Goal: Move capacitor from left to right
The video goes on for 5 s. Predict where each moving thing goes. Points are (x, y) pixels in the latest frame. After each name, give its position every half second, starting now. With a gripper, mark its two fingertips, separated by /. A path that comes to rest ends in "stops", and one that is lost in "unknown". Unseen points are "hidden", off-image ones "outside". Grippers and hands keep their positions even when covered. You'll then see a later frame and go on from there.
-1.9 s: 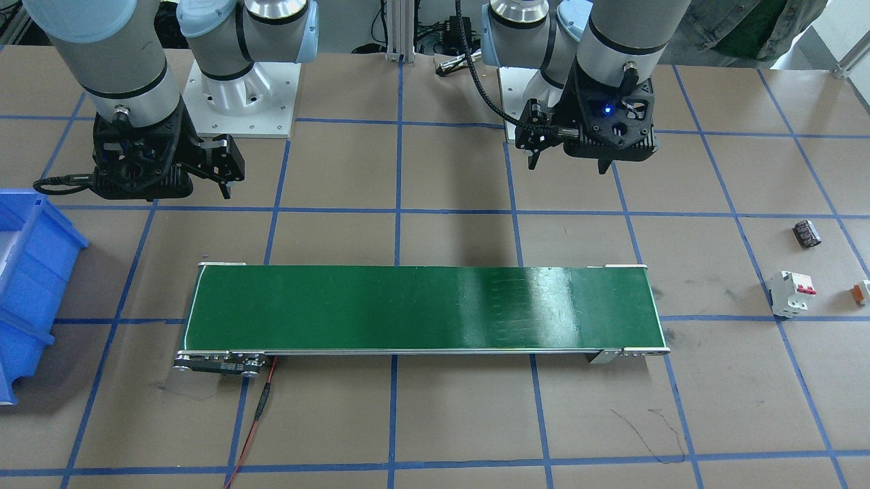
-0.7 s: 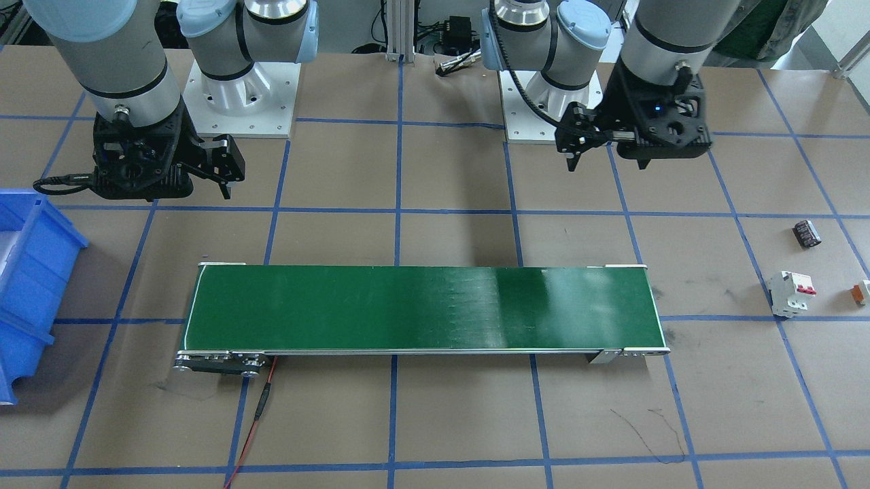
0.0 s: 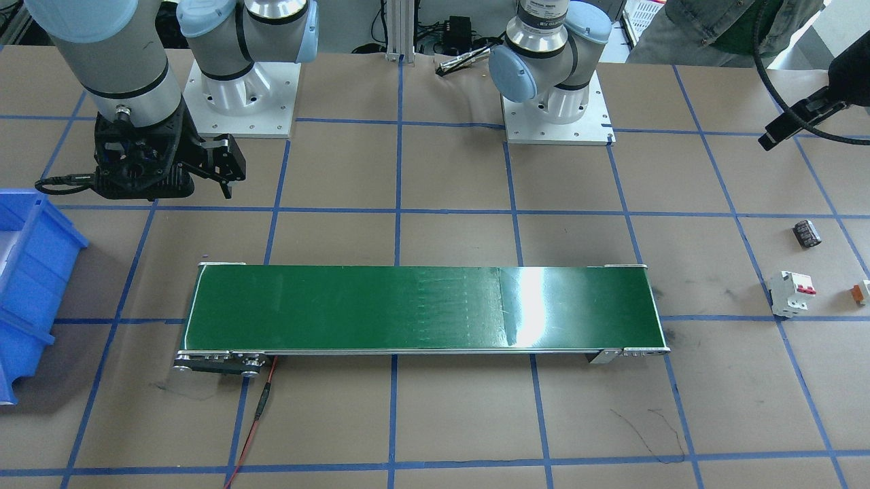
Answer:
robot's left gripper: (810, 121)/(765, 145) (856, 114)/(817, 147) (868, 127)/(836, 162) (855, 143)/(820, 171) (869, 147)/(823, 161) outside/(831, 171) outside/(832, 205) (848, 209)/(809, 210) (839, 209)/(800, 210) (839, 219)/(800, 220) (837, 228)/(800, 230)

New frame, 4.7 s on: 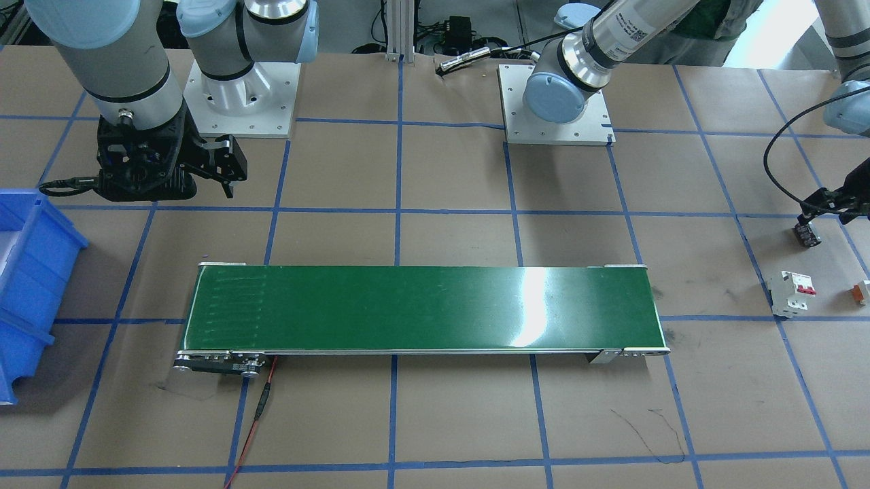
robot's left gripper: (839, 221)/(801, 223) (836, 231)/(800, 232) (836, 232)/(801, 233) (833, 233)/(803, 234) (836, 238)/(806, 240) (830, 244)/(801, 246) (834, 240)/(806, 243) (821, 237)/(793, 240) (816, 236)/(793, 239) (819, 222)/(804, 224) (825, 212)/(809, 214)
robot's right gripper: (229, 194)/(160, 196) (229, 195)/(159, 198) (235, 213)/(167, 216) (254, 224)/(189, 229) (274, 230)/(213, 236) stops

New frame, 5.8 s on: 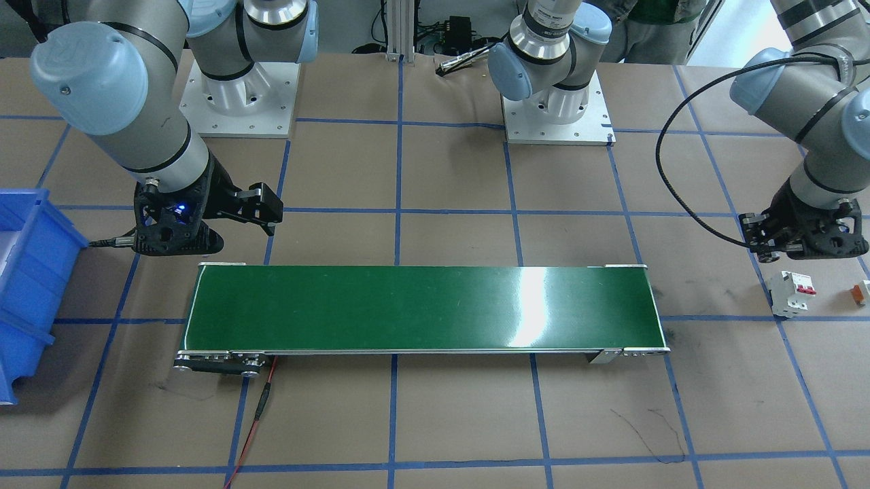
black cylindrical capacitor: (764, 249) (707, 262) (650, 275) (595, 288) (587, 290) (578, 292) (565, 294) (542, 294) (518, 295) (497, 294) (475, 293)
robot's left gripper: (773, 247)/(753, 248) (710, 272)/(688, 271) (635, 283)/(615, 283) (602, 286)/(584, 288) (593, 292)/(576, 294) (606, 290)/(577, 294) (641, 293)/(587, 301) (684, 297)/(623, 307) (696, 290)/(633, 301) (716, 280)/(651, 294) (708, 281)/(645, 295)
robot's right gripper: (270, 231)/(209, 234) (270, 231)/(210, 234) (270, 231)/(209, 234) (270, 231)/(209, 233) (270, 231)/(210, 233) (271, 230)/(210, 233) (271, 230)/(210, 234) (270, 231)/(210, 236) (254, 248)/(198, 253) (256, 251)/(203, 257) (259, 262)/(208, 268)

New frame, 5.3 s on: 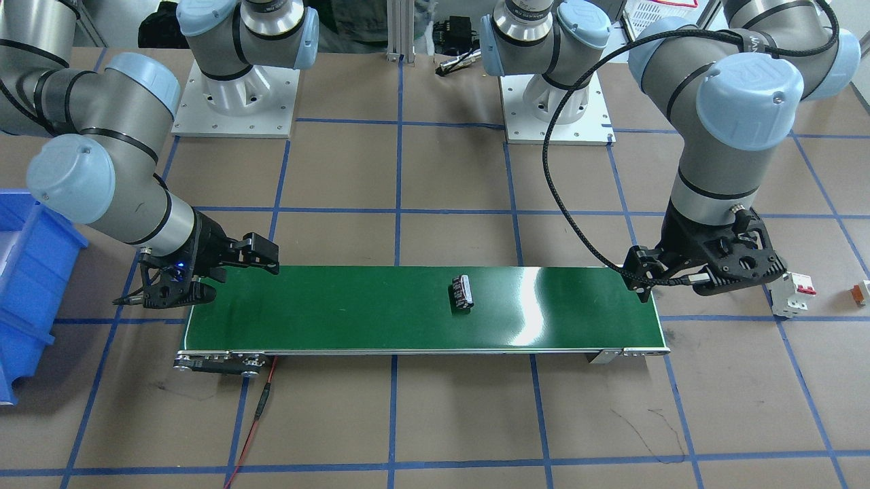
black cylindrical capacitor: (462, 292) (440, 292) (419, 292) (398, 291) (377, 291) (353, 291) (329, 291) (307, 291) (285, 291) (271, 291) (258, 292)
robot's left gripper: (706, 283)/(644, 297) (704, 283)/(643, 298) (695, 286)/(635, 299) (683, 288)/(623, 299) (647, 241)/(588, 246) (635, 187)/(577, 190) (626, 115)/(568, 116) (627, 83)/(569, 84) (662, 127)/(603, 133) (670, 161)/(612, 168) (664, 170)/(605, 176)
robot's right gripper: (275, 269)/(226, 276) (278, 270)/(230, 278) (271, 272)/(223, 279) (271, 274)/(224, 283) (269, 276)/(222, 284) (269, 276)/(222, 283) (272, 277)/(226, 283) (276, 279)/(231, 285) (276, 285)/(231, 291) stops

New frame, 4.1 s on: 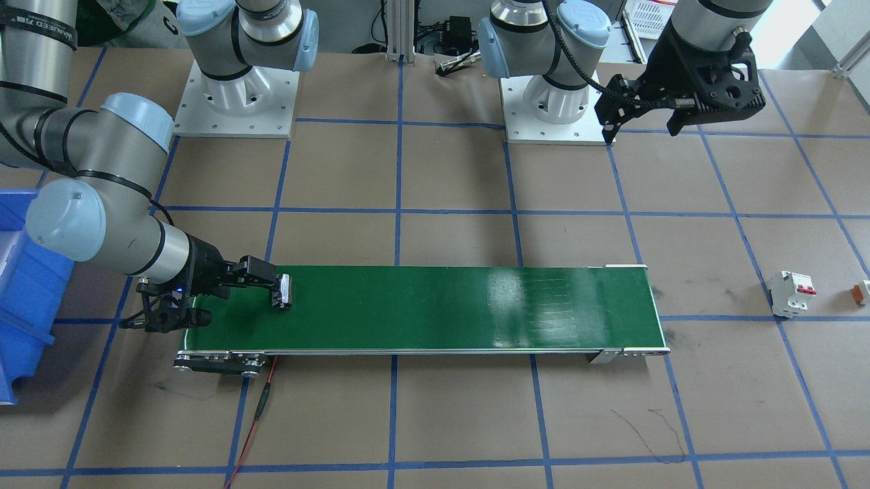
black cylindrical capacitor: (281, 291) (269, 291) (257, 292) (245, 292) hidden hidden hidden hidden hidden hidden hidden
robot's left gripper: (666, 132)/(607, 139) (670, 164)/(611, 172) (664, 172)/(605, 177) (662, 178)/(603, 181) (648, 186)/(589, 187) (622, 189)/(563, 186) (619, 191)/(559, 181) (620, 177)/(560, 166) (607, 182)/(547, 169) (608, 179)/(547, 168) (612, 174)/(550, 165)
robot's right gripper: (276, 285)/(231, 292) (276, 286)/(232, 293) (269, 286)/(237, 291) (256, 283)/(239, 287) (202, 281)/(181, 283) (87, 267)/(63, 267) outside outside outside outside outside

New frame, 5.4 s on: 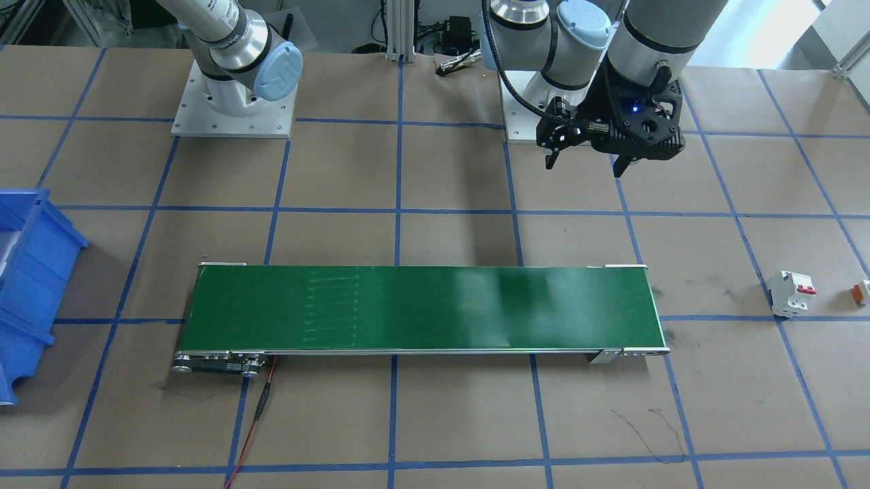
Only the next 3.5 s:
robot's right gripper: outside outside outside outside (113, 225)/(38, 220) (209, 219)/(139, 213) (256, 213)/(188, 208) (260, 214)/(192, 208)

